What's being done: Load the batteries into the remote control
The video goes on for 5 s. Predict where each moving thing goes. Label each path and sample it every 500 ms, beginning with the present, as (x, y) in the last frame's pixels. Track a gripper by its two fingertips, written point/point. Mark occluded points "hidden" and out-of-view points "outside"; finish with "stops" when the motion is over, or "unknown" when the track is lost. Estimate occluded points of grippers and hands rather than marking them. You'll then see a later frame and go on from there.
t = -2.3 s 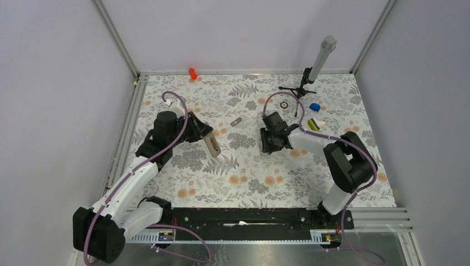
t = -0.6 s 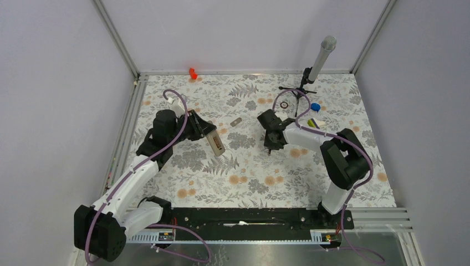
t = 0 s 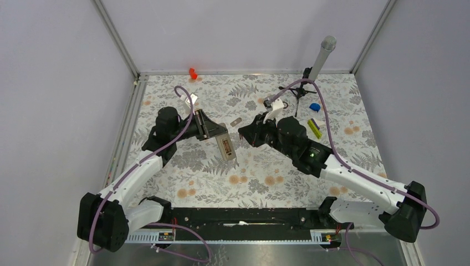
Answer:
beige remote control: (225, 143) (226, 147) (226, 147) (227, 146) (227, 146) (226, 146) (226, 147) (226, 142) (227, 135) stops
small black battery: (240, 136) (231, 146) (229, 149) (230, 151) (230, 151) (229, 151) (229, 151) hidden (229, 138) stops
robot's left gripper: (225, 130)/(227, 129) (227, 135)/(228, 133) (227, 134)/(229, 133) (228, 133)/(229, 131) (228, 133)/(229, 132) (227, 133)/(229, 132) (227, 134)/(229, 132) (226, 131)/(228, 130) (225, 121)/(227, 120) stops
robot's right gripper: (239, 129)/(240, 129) (228, 138)/(229, 137) (227, 142)/(228, 141) (227, 141)/(228, 141) (227, 143)/(229, 142) (226, 144)/(229, 142) (224, 148)/(233, 143) (231, 136)/(248, 136) (236, 136)/(246, 147) (231, 129)/(237, 144) (230, 126)/(234, 141)

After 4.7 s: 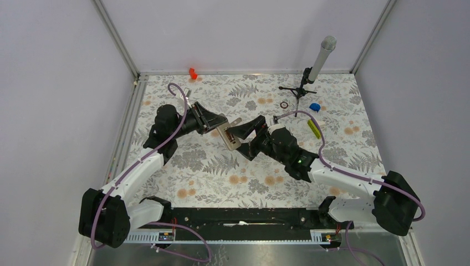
beige remote control: (228, 134) (228, 134) (229, 136) (229, 137) (229, 137) (228, 136) (218, 136) (212, 137) (212, 138) (215, 137) (217, 137)
small black battery: (230, 137) (231, 137) (231, 139) (231, 140) (231, 140) (230, 140) (221, 139) (214, 139) (213, 140) (216, 140) (219, 140)
robot's left gripper: (225, 120)/(227, 118) (226, 120)/(228, 118) (227, 121)/(229, 120) (228, 123)/(229, 122) (228, 123)/(229, 121) (228, 122)/(229, 120) (219, 124)/(221, 123) (209, 123)/(212, 122) (209, 125)/(212, 123) (210, 125)/(213, 124) (215, 122)/(217, 121)
robot's right gripper: (229, 129)/(233, 144) (230, 126)/(233, 139) (229, 126)/(232, 140) (227, 130)/(230, 142) (227, 132)/(229, 141) (228, 131)/(232, 142) (247, 129)/(263, 132) (270, 148)/(285, 146) (275, 146)/(284, 145) (278, 142)/(279, 142) (273, 133)/(274, 133)

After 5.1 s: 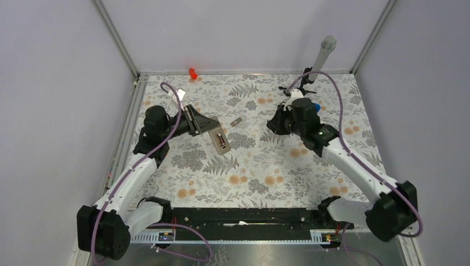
beige remote control: (218, 137) (243, 143) (255, 142) (259, 142) (259, 142) (257, 136) (254, 126) (252, 118) stops
small black battery: (220, 140) (245, 146) (257, 146) (260, 145) (261, 145) (259, 140) (256, 130) (254, 122) (254, 121) (254, 122) (252, 124)
small black battery: hidden (258, 133) (259, 144) (263, 144) (263, 144) (261, 138) (258, 129) (256, 120) stops
robot's left gripper: (218, 123)/(220, 123) (246, 128)/(247, 126) (256, 129)/(257, 127) (260, 129)/(260, 127) (260, 129)/(260, 127) (260, 127)/(260, 125) (252, 111)/(251, 108) (251, 106)/(250, 103) stops
robot's right gripper: (268, 125)/(269, 125) (255, 134)/(256, 134) (260, 145)/(261, 145) (260, 143)/(262, 142) (258, 144)/(262, 143) (256, 139)/(263, 137) (266, 126)/(278, 127) (257, 124)/(264, 128) (254, 122)/(259, 126) (253, 124)/(255, 127) (253, 125)/(261, 130)

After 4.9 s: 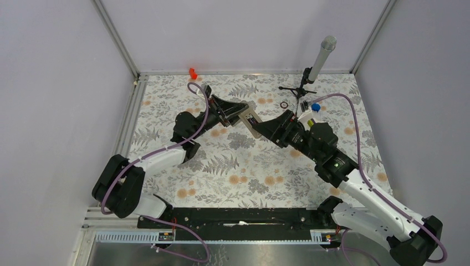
beige remote control: (250, 120) (250, 124) (250, 125) (249, 128) (245, 127) (226, 126) (204, 131) (202, 134) stops
small black battery: (252, 123) (252, 127) (252, 129) (251, 131) (247, 130) (227, 129) (206, 133) (204, 137) stops
small black battery: (254, 122) (254, 126) (254, 127) (253, 130) (249, 128) (229, 128) (208, 132) (206, 135) stops
robot's left gripper: (249, 107)/(248, 104) (249, 110)/(249, 108) (249, 112)/(249, 110) (249, 113)/(249, 112) (248, 113)/(248, 112) (220, 112)/(221, 110) (196, 120)/(199, 118) stops
robot's right gripper: (254, 125)/(261, 131) (249, 126)/(255, 130) (247, 127)/(255, 131) (251, 129)/(255, 130) (250, 129)/(254, 130) (252, 123)/(265, 125) (239, 125)/(248, 125) (238, 122)/(246, 119) (239, 119)/(247, 116) (237, 114)/(246, 111) (235, 113)/(243, 111)

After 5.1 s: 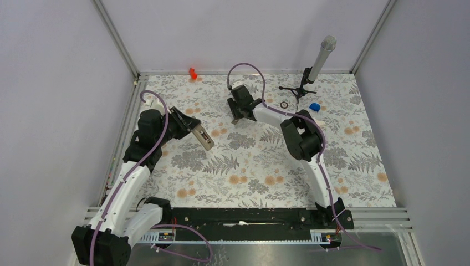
grey battery cover: (236, 120) (240, 130) (237, 130) (231, 126) (238, 130) (244, 144) (249, 147) (249, 148) (245, 146) (242, 143) (239, 142)
robot's right gripper: (236, 115)/(243, 112) (249, 132)/(254, 129) (245, 142)/(253, 138) (234, 135)/(243, 130) (242, 138)/(246, 136) (245, 150)/(255, 148) (255, 150)/(260, 149) (254, 152)/(258, 151) (247, 155)/(252, 153) (242, 152)/(246, 149) (243, 152)/(245, 151)

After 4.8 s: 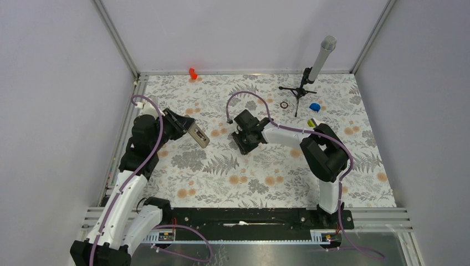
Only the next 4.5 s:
beige remote control: (197, 134) (197, 134) (196, 133) (199, 133) (210, 132) (223, 126) (227, 125) stops
small black battery: (199, 136) (199, 136) (198, 135) (201, 135) (213, 134) (225, 128) (229, 127) stops
small black battery: (201, 134) (201, 134) (201, 134) (203, 133) (215, 132) (227, 126) (231, 126) stops
grey battery cover: (239, 143) (238, 142) (237, 140) (237, 137) (235, 124) (231, 120) (229, 117) stops
robot's left gripper: (190, 121)/(193, 119) (189, 121)/(193, 119) (189, 121)/(192, 119) (189, 120)/(192, 118) (202, 122)/(204, 120) (219, 114)/(219, 112) stops
robot's right gripper: (242, 153)/(246, 151) (242, 153)/(244, 151) (243, 153)/(244, 152) (242, 150)/(242, 150) (234, 122)/(234, 122) (228, 118)/(228, 118) (229, 112)/(229, 112) (226, 113)/(226, 113) stops

